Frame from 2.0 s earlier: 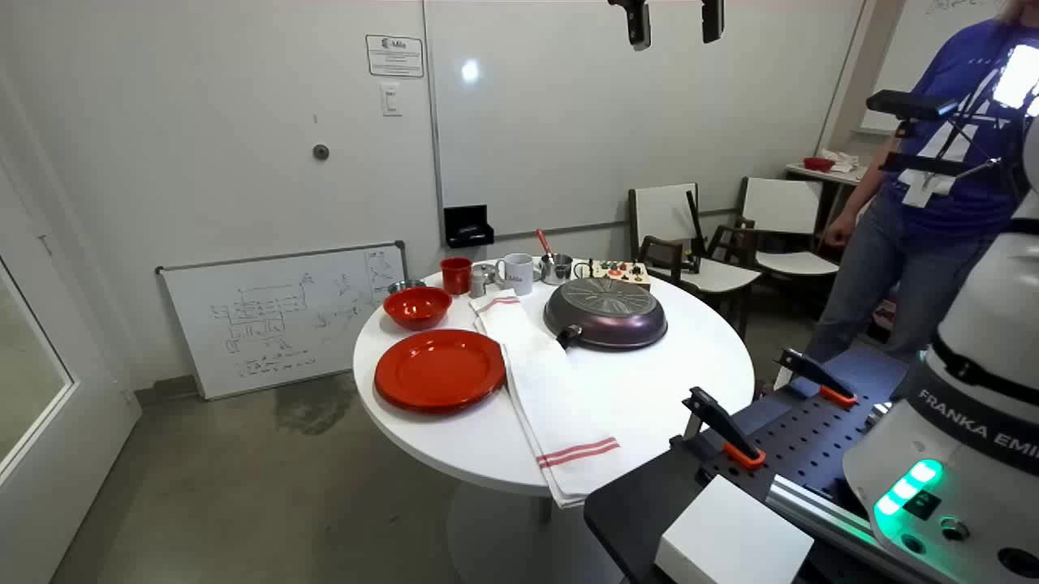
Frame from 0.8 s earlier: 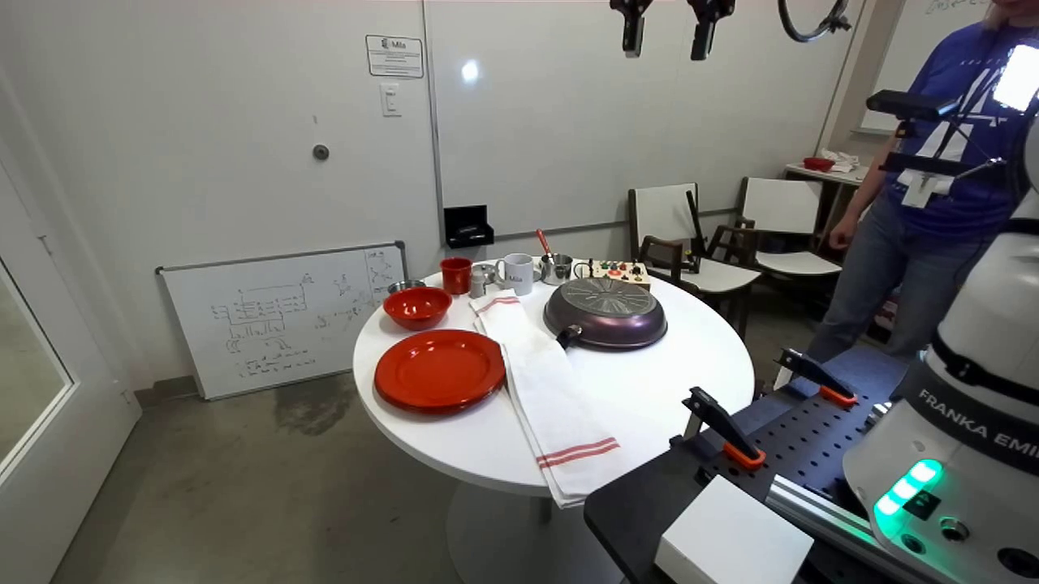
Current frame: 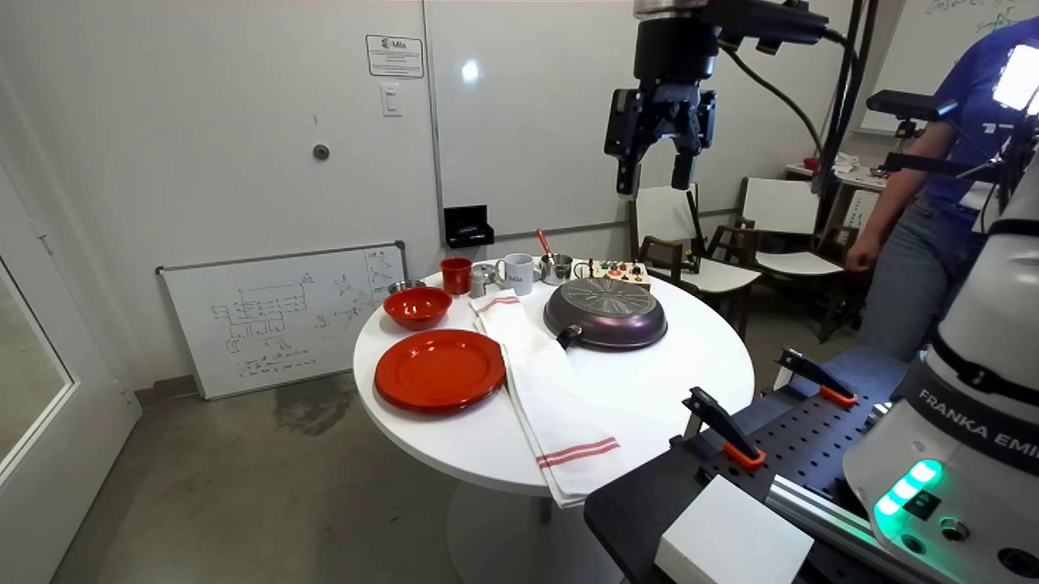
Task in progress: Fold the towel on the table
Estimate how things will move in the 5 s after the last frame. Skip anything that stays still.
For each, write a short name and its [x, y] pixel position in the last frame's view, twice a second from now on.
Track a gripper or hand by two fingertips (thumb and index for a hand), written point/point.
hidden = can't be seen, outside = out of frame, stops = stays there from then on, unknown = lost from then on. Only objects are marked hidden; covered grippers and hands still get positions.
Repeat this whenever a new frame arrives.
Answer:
person's hand: [859, 269]/[849, 273] [868, 298]/[857, 304] outside outside outside outside outside outside outside outside outside
gripper: [675, 187]/[626, 198] [646, 222]/[608, 246] [648, 255]/[609, 293] [672, 255]/[622, 286] [691, 297]/[637, 331] [683, 296]/[629, 329] [664, 330]/[607, 352] [647, 335]/[599, 354] [614, 328]/[578, 354] [607, 349]/[572, 373] [615, 360]/[581, 385]

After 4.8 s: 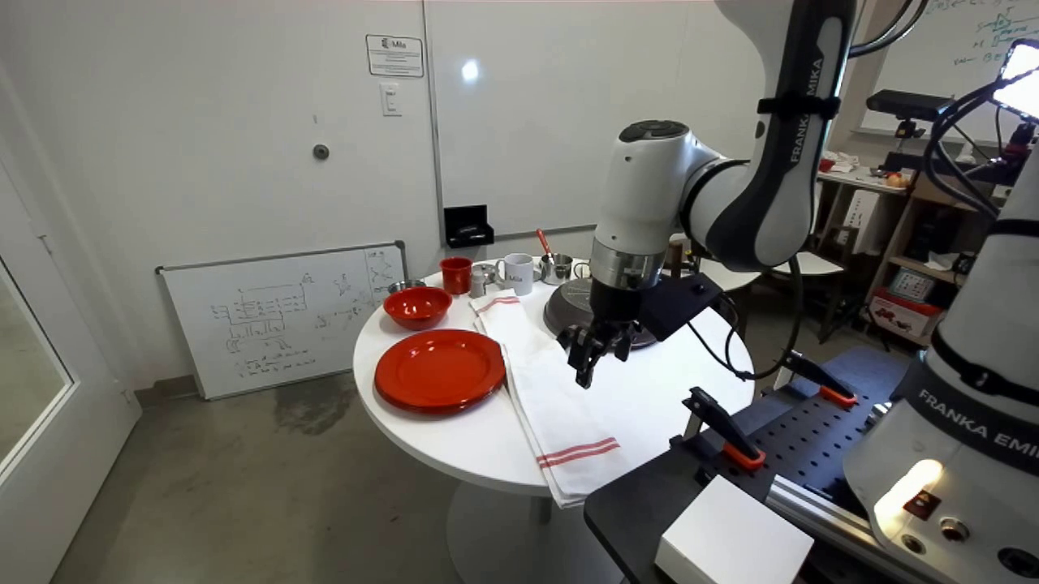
gripper: [615, 360]/[580, 385] [626, 372]/[589, 399] [603, 365]/[563, 388] [594, 382]/[553, 404] [575, 409]/[533, 432] [584, 404]/[541, 424] [599, 422]/[555, 435] [582, 432]/[537, 445] [591, 428]/[548, 451] [606, 433]/[561, 448] [605, 442]/[568, 449]

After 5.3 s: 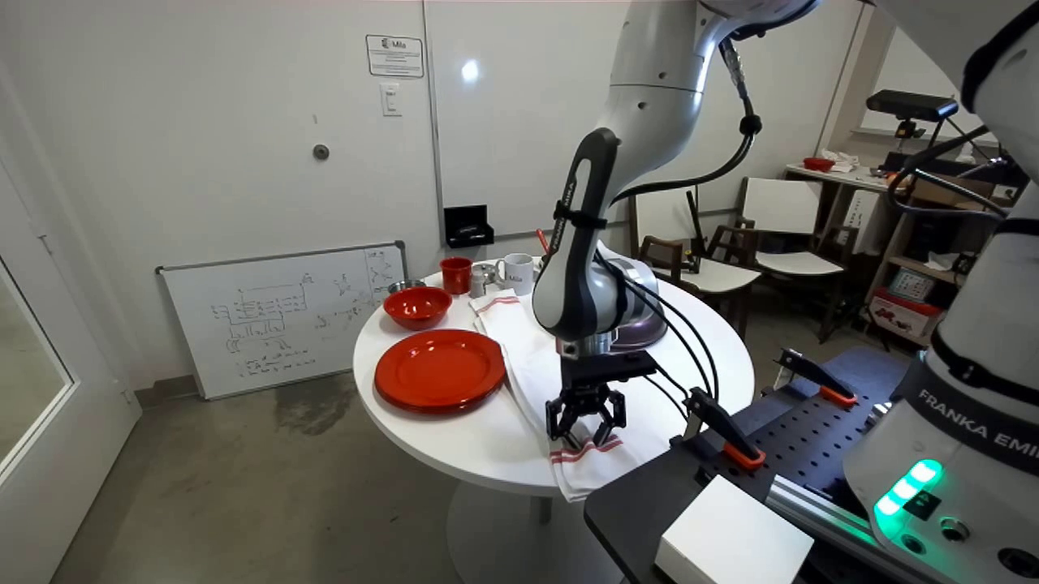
white towel with red stripes: [552, 393] [548, 381] [542, 365] [535, 350] [527, 332] [521, 318] stops
gripper: [597, 452]/[577, 456] [595, 441]/[593, 441] [597, 403]/[594, 403] [591, 363]/[587, 364] [555, 308]/[552, 309] [526, 273]/[523, 275] [520, 283]/[517, 284] [517, 284]/[515, 285] [521, 287]/[518, 288] [527, 289]/[525, 290] [536, 295]/[534, 296]

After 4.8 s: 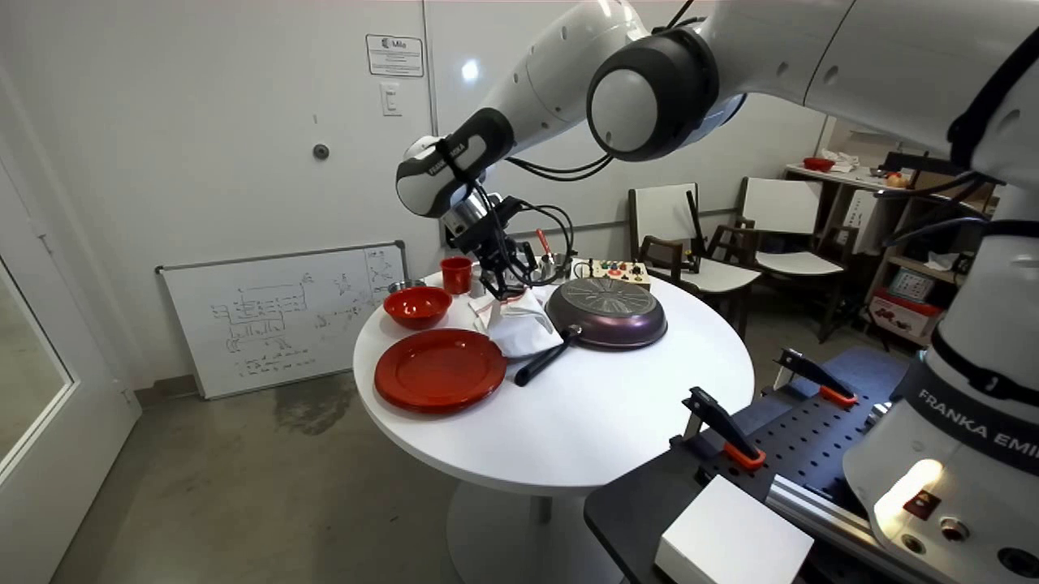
gripper: [533, 293]/[531, 295] [534, 298]/[532, 299] [530, 291]/[513, 304] [509, 239]/[474, 261] [490, 262]/[450, 281] [507, 294]/[463, 319] [500, 327]/[456, 342] [517, 345]/[474, 355] [548, 357]/[509, 369] [545, 338]/[511, 350] [549, 348]/[534, 354]

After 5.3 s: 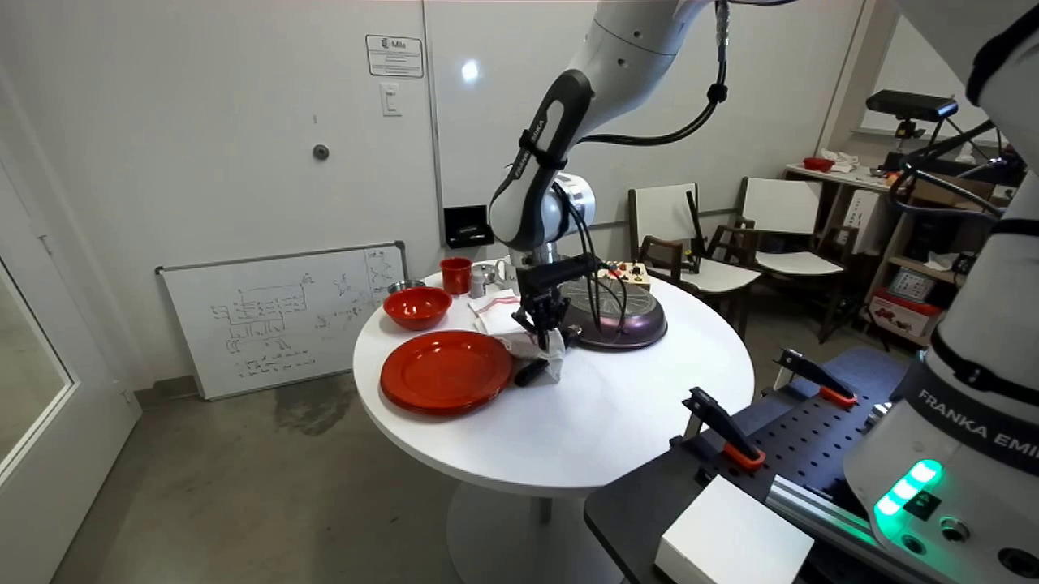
gripper: [549, 348]/[547, 349] [546, 332]/[543, 334] [514, 313]/[510, 315] [494, 301]/[491, 303] [489, 300]/[487, 301] [496, 297]/[493, 298] [494, 297]/[492, 299] [498, 298]/[496, 299] [507, 299]/[505, 301] stops

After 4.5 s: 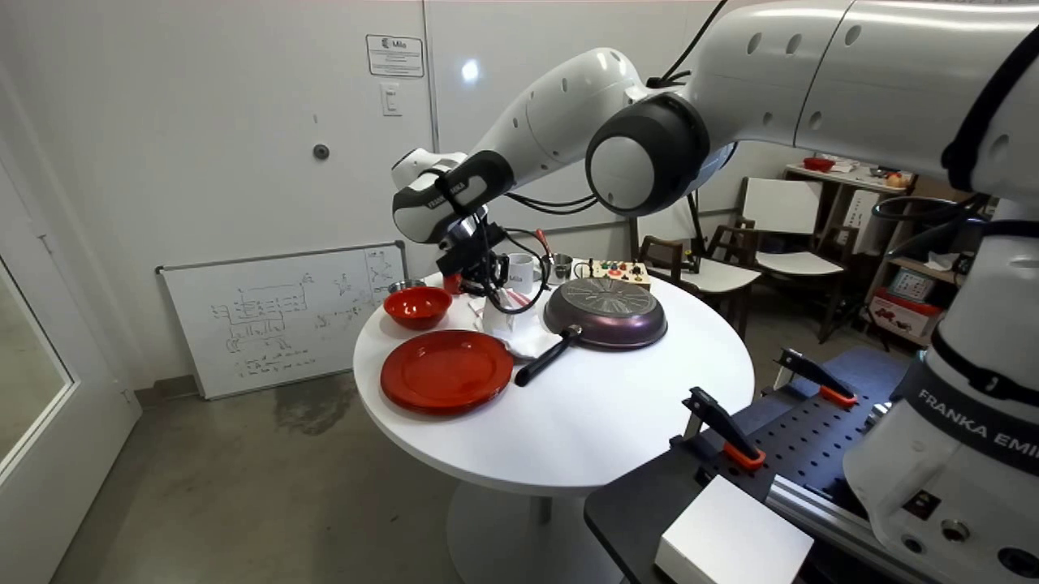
gripper: [507, 300]/[504, 302] [507, 300]/[504, 302] [514, 299]/[512, 301] [523, 295]/[521, 297] [522, 297]/[520, 298] [519, 289]/[517, 290] [519, 282]/[517, 284] [519, 264]/[514, 273] [513, 223]/[506, 251] [520, 209]/[512, 244] [550, 195]/[535, 227]

